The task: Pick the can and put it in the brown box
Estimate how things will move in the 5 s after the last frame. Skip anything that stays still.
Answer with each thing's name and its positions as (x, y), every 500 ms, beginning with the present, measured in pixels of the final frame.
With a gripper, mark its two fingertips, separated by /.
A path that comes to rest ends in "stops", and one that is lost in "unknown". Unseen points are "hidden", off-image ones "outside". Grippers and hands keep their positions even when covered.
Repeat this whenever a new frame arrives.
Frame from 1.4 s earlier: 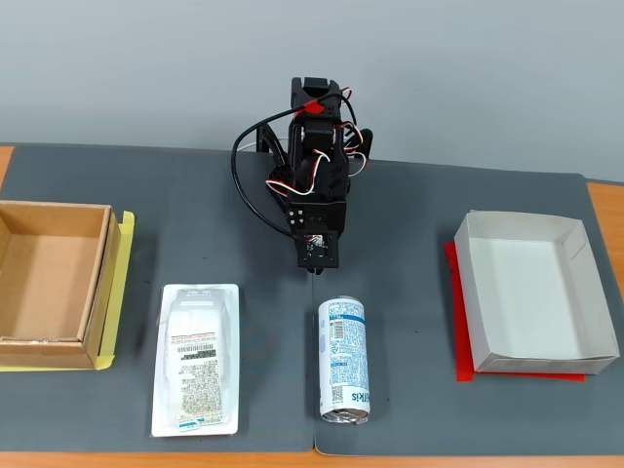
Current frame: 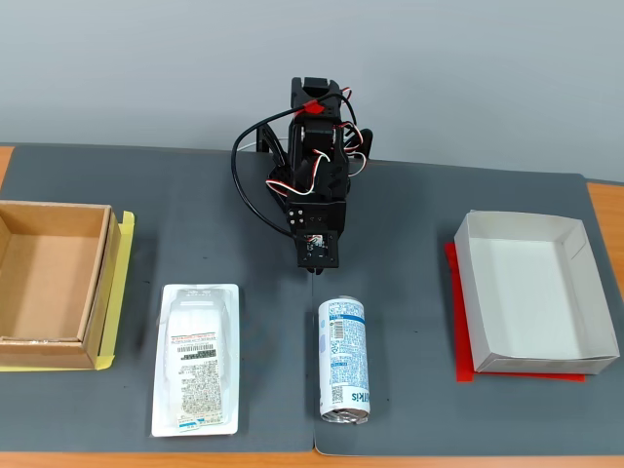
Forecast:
gripper: (314, 275)/(314, 275) (314, 275)/(314, 275) (314, 275)/(314, 275) (318, 261)/(317, 261) (342, 284)/(341, 284) (348, 323)/(347, 323) (364, 345)/(357, 345) (369, 344)/(319, 346) (366, 355)/(317, 356) (364, 368)/(316, 368) (364, 371)/(324, 371)

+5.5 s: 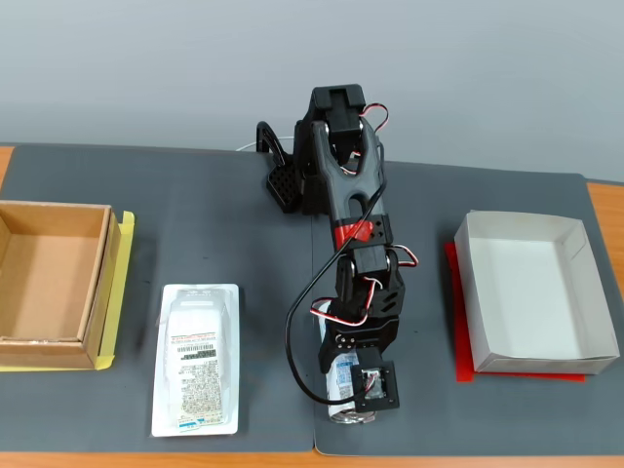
white and blue drink can: (346, 362) (333, 335) (162, 257) (94, 248) (37, 237) (21, 247) (20, 248) (34, 279) (64, 278) (62, 277) (45, 277)
gripper: (362, 371)/(338, 371) (351, 345)/(325, 349) (176, 272)/(149, 271) (102, 260)/(75, 258) (50, 253)/(23, 246) (33, 263)/(7, 253) (33, 264)/(5, 251) (35, 263)/outside (89, 251)/(47, 222) (194, 243)/(152, 220) (299, 225)/(298, 225)

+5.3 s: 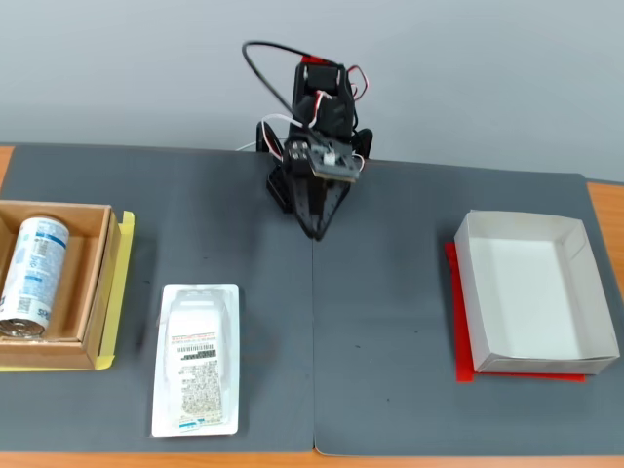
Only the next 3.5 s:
white and blue drink can: (34, 277) (61, 278) (53, 278) (51, 278) (54, 278) (57, 278) (53, 278) (47, 278)
gripper: (314, 239)/(314, 239) (318, 276)/(318, 276) (315, 282)/(314, 282) (311, 275)/(311, 275) stops

